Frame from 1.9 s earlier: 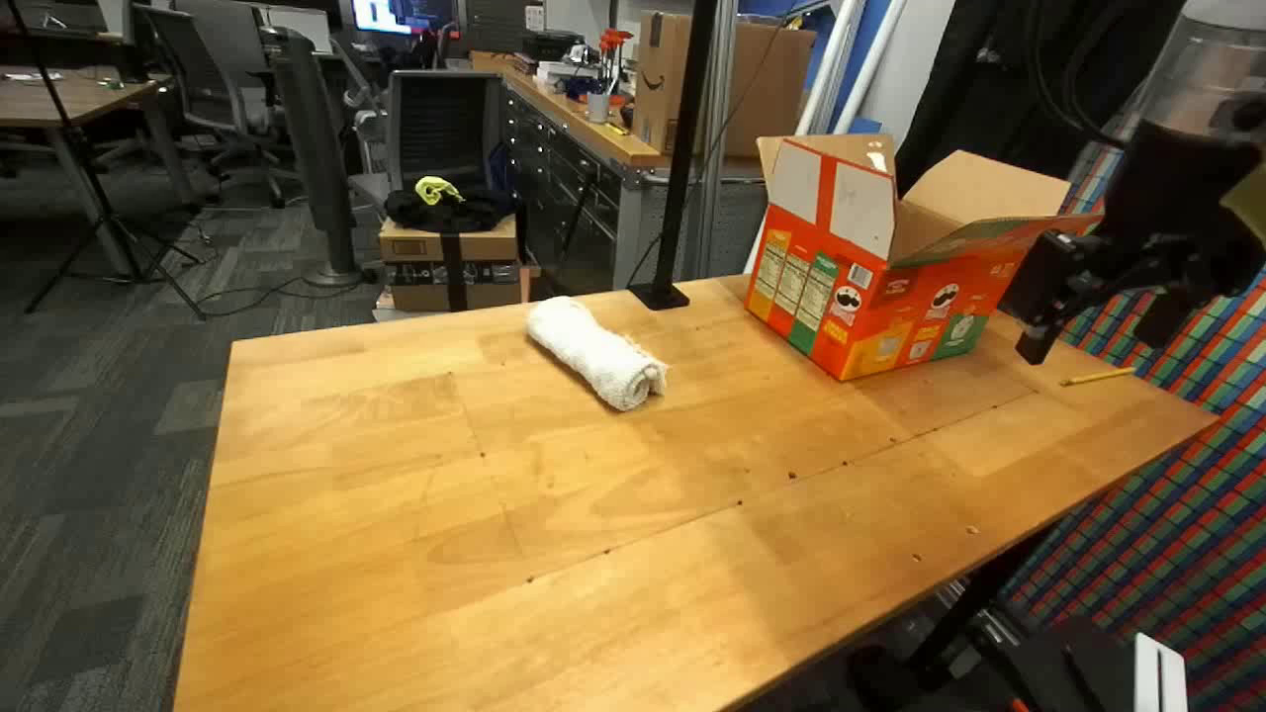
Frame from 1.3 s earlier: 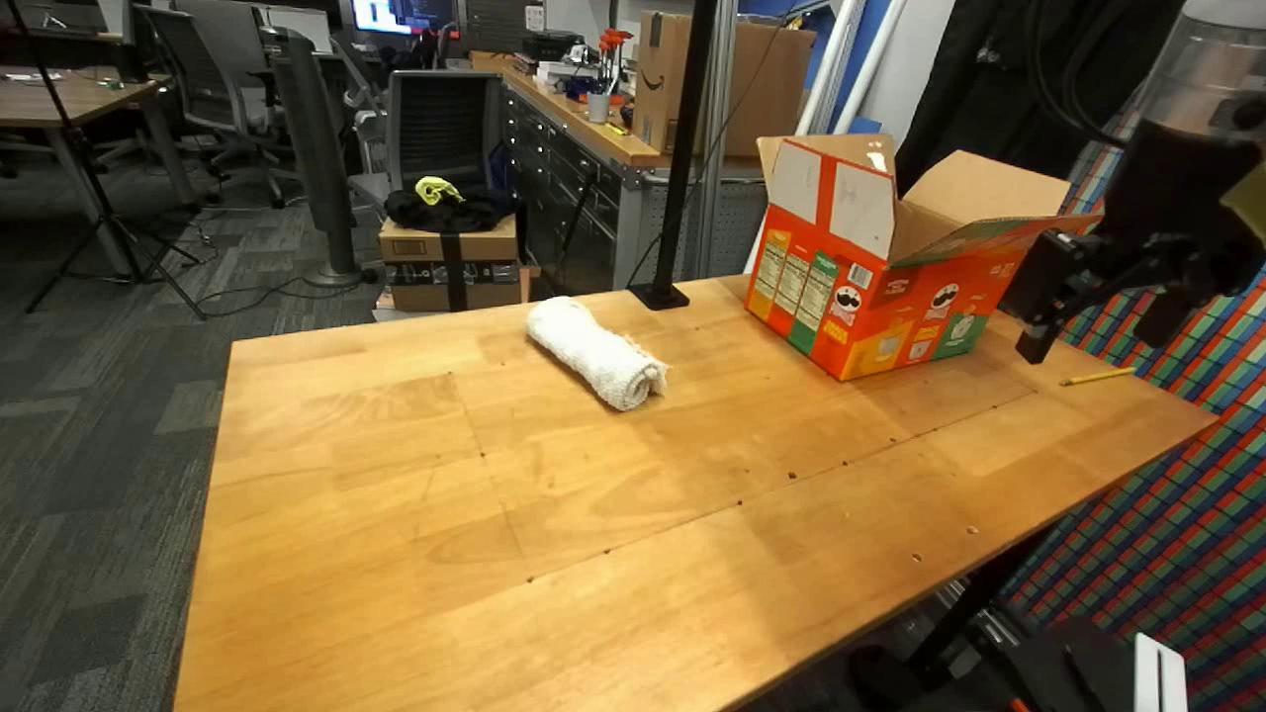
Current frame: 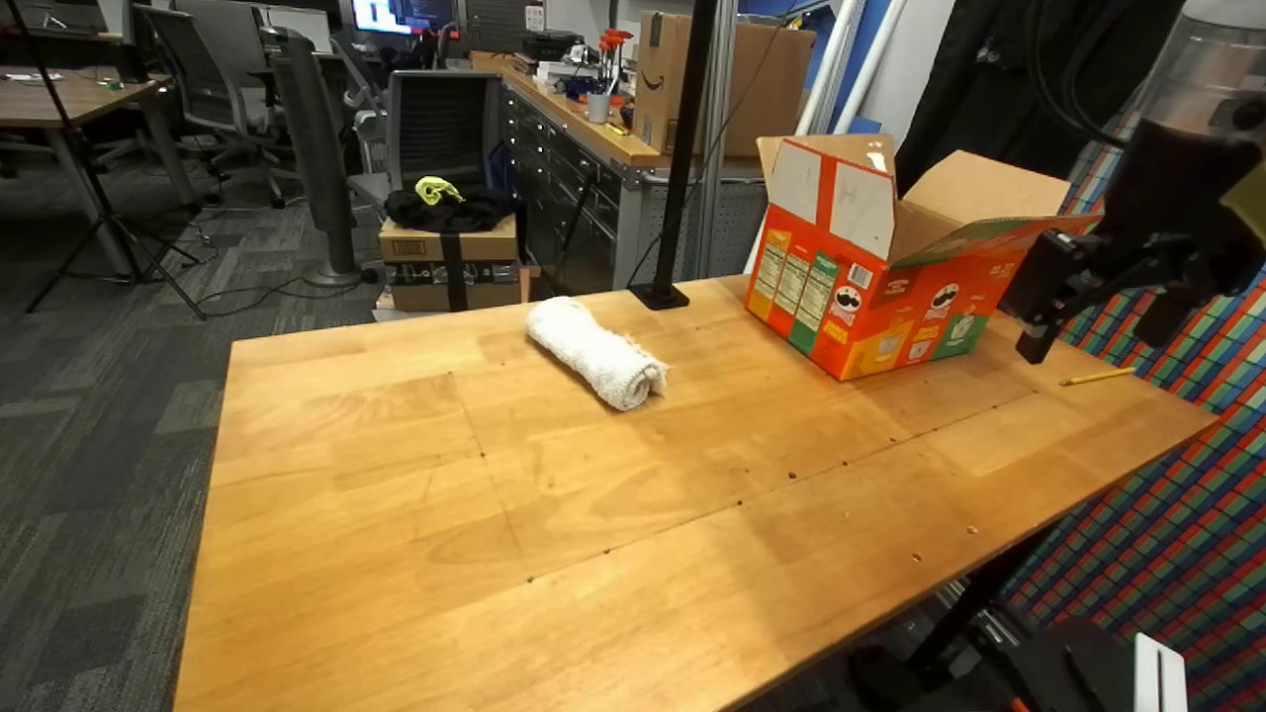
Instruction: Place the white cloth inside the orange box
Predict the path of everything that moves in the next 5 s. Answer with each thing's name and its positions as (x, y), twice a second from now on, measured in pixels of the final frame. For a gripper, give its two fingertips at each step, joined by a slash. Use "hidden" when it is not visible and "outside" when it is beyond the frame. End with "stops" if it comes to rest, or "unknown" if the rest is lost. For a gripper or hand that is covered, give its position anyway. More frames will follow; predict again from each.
gripper: (1143, 337)/(1033, 354) (1120, 318)/(1016, 342) (986, 286)/(905, 321) (869, 259)/(798, 286) (763, 236)/(696, 252) (672, 225)/(606, 241) (604, 243)/(544, 268) (581, 265)/(531, 295) (589, 301)/(546, 332) (594, 323)/(555, 355) (608, 348)/(576, 386)

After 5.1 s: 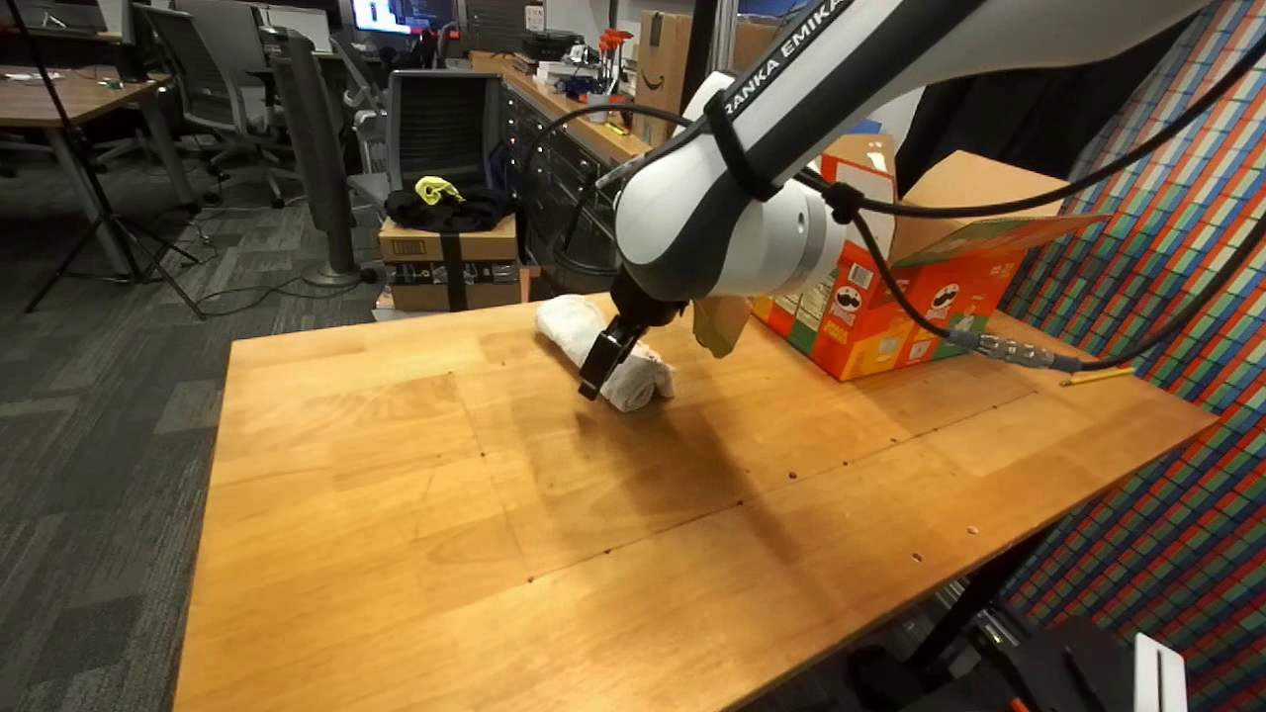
rolled white cloth: (603, 352) (615, 350) (622, 342) (646, 265) (700, 148) (760, 47) (850, 18) (956, 22) (991, 81) (982, 142) (979, 162)
gripper: (616, 356)/(586, 394) (629, 376)/(612, 398) (629, 368)/(623, 377) (648, 284)/(642, 293) (707, 154)/(699, 164) (751, 42)/(740, 51) outside outside (998, 96)/(983, 104) (981, 161)/(967, 167) (981, 160)/(967, 167)

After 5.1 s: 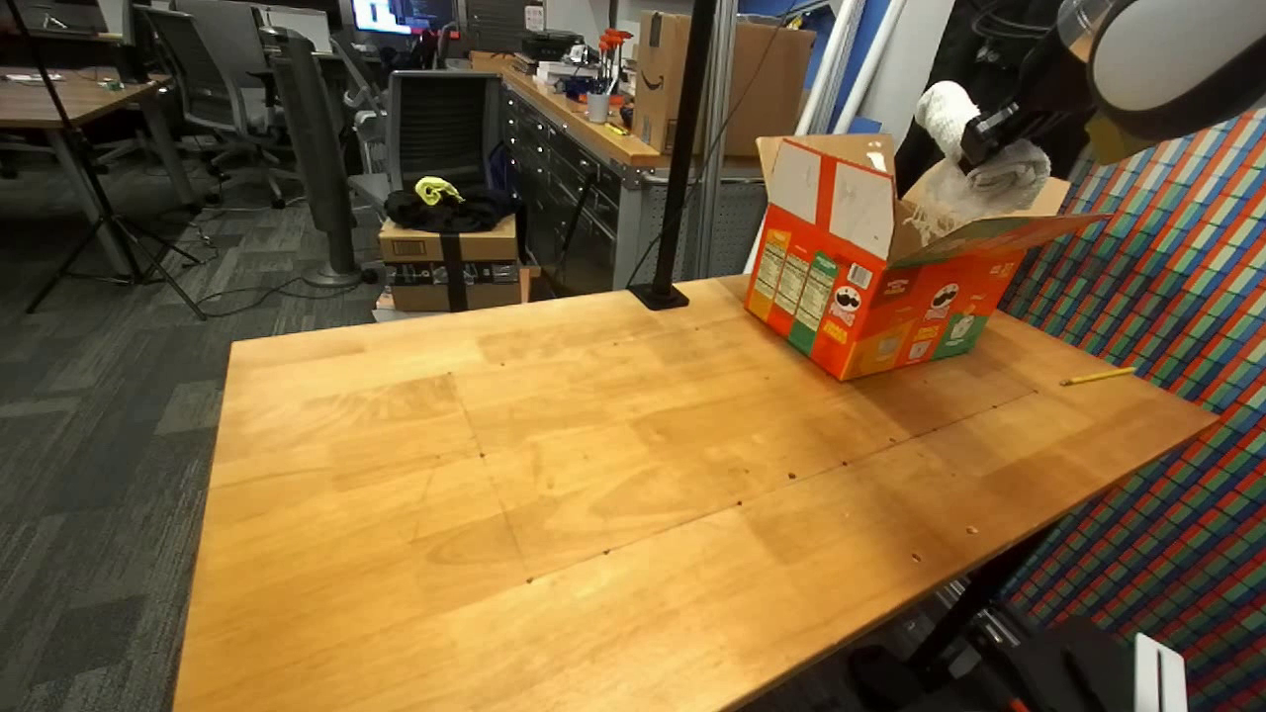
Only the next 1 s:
rolled white cloth: (979, 162) (945, 224) (914, 257)
gripper: (981, 160)/(967, 167) (988, 172)/(951, 190) (995, 172)/(932, 204)

